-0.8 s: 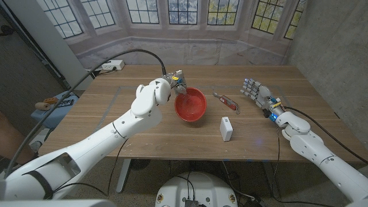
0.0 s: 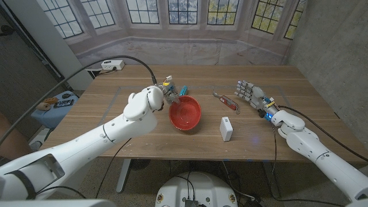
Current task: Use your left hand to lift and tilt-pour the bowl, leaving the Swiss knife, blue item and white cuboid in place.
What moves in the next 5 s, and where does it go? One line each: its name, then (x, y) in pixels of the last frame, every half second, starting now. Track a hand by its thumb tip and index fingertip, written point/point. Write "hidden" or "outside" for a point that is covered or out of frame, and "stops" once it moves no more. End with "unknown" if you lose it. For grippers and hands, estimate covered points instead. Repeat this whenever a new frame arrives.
red bowl: (185, 113) (183, 114) (181, 116) (179, 117) (178, 116) (179, 113) stops
left robot hand: (179, 103)/(176, 102) (176, 105)/(173, 104) (173, 108)/(170, 106) (171, 110)/(167, 108) (170, 110)/(167, 108) (170, 108)/(167, 107) (171, 107)/(168, 107) (171, 106)/(167, 106) (170, 108)/(167, 108) (170, 110)/(166, 110) (168, 110)/(165, 111)
right robot hand: (245, 83)/(239, 82) (244, 81)/(238, 81) (244, 80)/(237, 79) (243, 78)/(237, 78) (243, 77)/(237, 76) (244, 76)/(237, 76) (244, 77)/(237, 76) (242, 77)/(236, 76) (240, 78)/(234, 78) (238, 79)/(232, 79) (236, 81)/(230, 81)

